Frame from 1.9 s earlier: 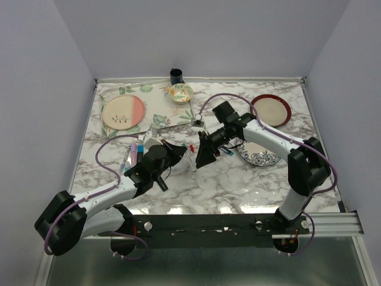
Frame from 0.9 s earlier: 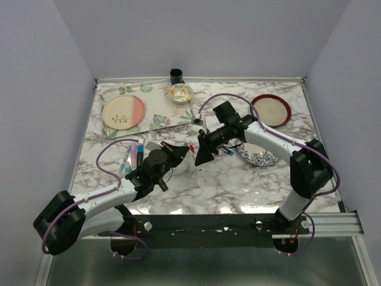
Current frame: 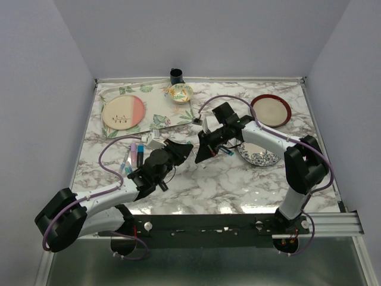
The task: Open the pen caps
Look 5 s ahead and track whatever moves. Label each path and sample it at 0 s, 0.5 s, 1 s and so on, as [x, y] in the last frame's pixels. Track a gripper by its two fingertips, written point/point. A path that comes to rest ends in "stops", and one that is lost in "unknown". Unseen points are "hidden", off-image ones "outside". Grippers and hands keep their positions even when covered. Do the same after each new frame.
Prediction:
thin white pen body: [197, 155] [197, 158] [196, 159] [191, 155] [207, 158] [219, 157] stops
small teal pen cap: [189, 144] hidden hidden hidden hidden [182, 155] stops
robot's left gripper: [191, 146]/[192, 145] [188, 144]/[191, 142] [191, 144]/[192, 144] [165, 142]/[165, 141] [164, 153]/[164, 152] [182, 153]/[182, 153] [183, 154]/[186, 152] [173, 156]/[182, 150] [155, 169]/[166, 163] [151, 180]/[161, 173] [157, 174]/[161, 172]
robot's right gripper: [196, 161]/[196, 161] [195, 162]/[195, 162] [196, 163]/[196, 163] [192, 159]/[192, 159] [212, 159]/[212, 159] [220, 158]/[223, 155] [218, 153]/[221, 148] [212, 153]/[214, 148] [207, 156]/[208, 150] stops

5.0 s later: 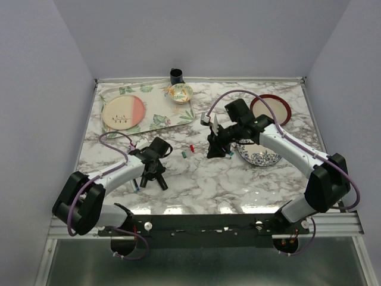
black highlighter with green tip: [161, 181] [173, 172] [183, 167] [191, 163] [194, 164] [199, 160] [198, 162] [195, 164] [187, 159] [202, 165] [212, 164]
green highlighter cap: hidden [174, 157] [179, 156] [186, 152] [189, 153] [191, 151] [190, 151] hidden [176, 154] [157, 158] [170, 162]
robot's left gripper: [156, 175]/[160, 173] [165, 167]/[169, 165] [181, 156]/[184, 155] [189, 154]/[191, 152] [191, 156]/[193, 154] [193, 153]/[195, 151] [190, 153]/[193, 150] [190, 151]/[193, 149] [179, 148]/[181, 146] [157, 154]/[159, 151] [169, 159]/[172, 156]
robot's right gripper: [207, 156]/[208, 150] [205, 160]/[205, 155] [198, 168]/[198, 164] [195, 168]/[196, 164] [195, 168]/[197, 164] [196, 165]/[196, 165] [195, 165]/[195, 165] [194, 169]/[194, 168] [188, 164]/[188, 163] [203, 169]/[203, 169] [214, 167]/[215, 166]

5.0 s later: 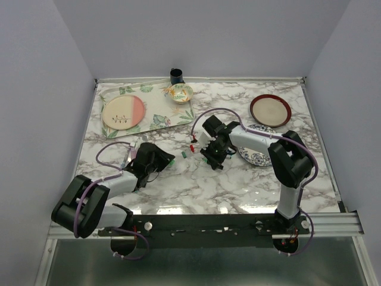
black highlighter with green tip: [213, 164] [217, 160] [221, 157] stops
green highlighter cap: [171, 162] [176, 159] [180, 155] stops
black highlighter with orange tip: [145, 178] [145, 178] [145, 178] [145, 178] [145, 178] [145, 178] [145, 178] hidden hidden hidden [163, 174]
robot's left gripper: [171, 158]/[173, 156] [177, 156]/[179, 154] [176, 157]/[181, 152] [168, 154]/[176, 148] [149, 164]/[159, 157] [144, 174]/[155, 168] [144, 173]/[155, 167] [144, 176]/[155, 171] [146, 174]/[153, 171] [153, 173]/[157, 172] [164, 171]/[167, 170]
robot's right gripper: [215, 167]/[215, 166] [219, 163]/[221, 160] [222, 160]/[226, 155] [221, 154]/[225, 147] [215, 155]/[218, 148] [214, 157]/[217, 149] [213, 157]/[216, 150] [213, 157]/[216, 150] [213, 157]/[216, 150] [213, 158]/[215, 150] [209, 162]/[211, 154]

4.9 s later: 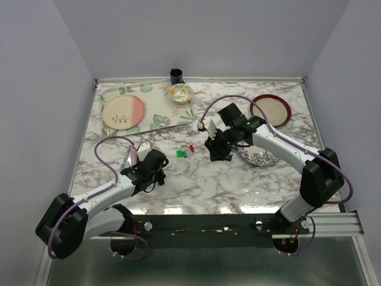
black highlighter with orange tip: [161, 175] [172, 169] [186, 167] [196, 163] [198, 158] [198, 156] [198, 156] [197, 159] [196, 161] [197, 161] [194, 162]
orange highlighter cap: hidden [172, 158] [184, 155] [193, 151] [193, 147] [192, 145] [190, 147] hidden hidden hidden hidden
robot's left gripper: [159, 173]/[162, 172] [171, 168]/[174, 166] [183, 163]/[186, 162] [196, 161]/[198, 160] [198, 154]/[200, 152] [193, 154]/[199, 149] [184, 154]/[192, 148] [187, 152]/[193, 147] [189, 150]/[191, 149] [196, 152]/[198, 150] [171, 147]/[173, 145]
robot's right gripper: [211, 160]/[213, 152] [205, 165]/[206, 158] [200, 169]/[201, 162] [196, 169]/[198, 164] [196, 168]/[198, 165] [198, 166]/[198, 165] [198, 167]/[198, 166] [197, 169]/[197, 169] [196, 170]/[197, 168] [197, 166]/[198, 165] [189, 165]/[189, 164]

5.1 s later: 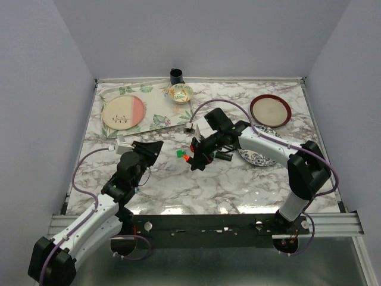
black highlighter with orange tip: [193, 162] [202, 164] [211, 164] [215, 163] [219, 162] stops
black highlighter with blue tip: hidden hidden [140, 158] [140, 158] [140, 158] [140, 158] hidden hidden [141, 157] [146, 156] [157, 159]
blue highlighter cap: hidden [141, 148] [141, 148] [141, 148] [141, 148] [141, 148] hidden hidden hidden hidden [156, 149]
robot's left gripper: [162, 145]/[163, 143] [158, 157]/[159, 155] [160, 166]/[162, 164] [165, 165]/[167, 163] [170, 157]/[173, 155] [170, 157]/[178, 151] [153, 158]/[166, 151] [139, 155]/[152, 150] [138, 154]/[150, 150] [143, 154]/[149, 152] [153, 156]/[157, 155]
robot's right gripper: [192, 167]/[192, 167] [203, 168]/[203, 167] [212, 169]/[212, 168] [217, 167]/[218, 166] [219, 165]/[222, 161] [219, 155]/[222, 151] [214, 154]/[217, 148] [213, 155]/[216, 149] [213, 156]/[215, 150] [213, 156]/[215, 150] [211, 158]/[213, 152]

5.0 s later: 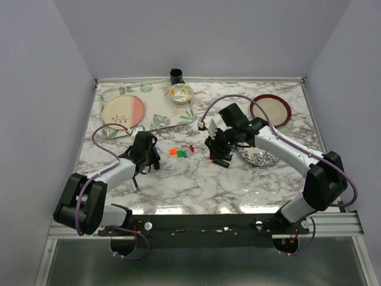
black highlighter with blue tip: [156, 159] [172, 158] [192, 161] [199, 156] [199, 155] [199, 159] [197, 160] [196, 162] [196, 165] [199, 168] [202, 170]
blue highlighter cap: [155, 149] [170, 147] [190, 150] [196, 145] [191, 145] [190, 151] hidden hidden hidden hidden hidden
robot's left gripper: [154, 157]/[158, 155] [174, 155]/[177, 153] [191, 157]/[193, 156] [198, 152]/[200, 150] [193, 153]/[198, 149] [182, 152]/[189, 146] [188, 152]/[193, 148] [187, 151]/[190, 148] [154, 151]/[155, 148] [154, 162]/[156, 159] [156, 166]/[158, 164]
robot's right gripper: [210, 158]/[212, 152] [203, 170]/[203, 164] [199, 168]/[199, 163] [196, 165]/[199, 160] [199, 161]/[199, 161] [199, 164]/[199, 164] [199, 166]/[199, 166] [197, 167]/[197, 167] [199, 172]/[199, 172] [204, 174]/[204, 174] [208, 175]/[208, 175]

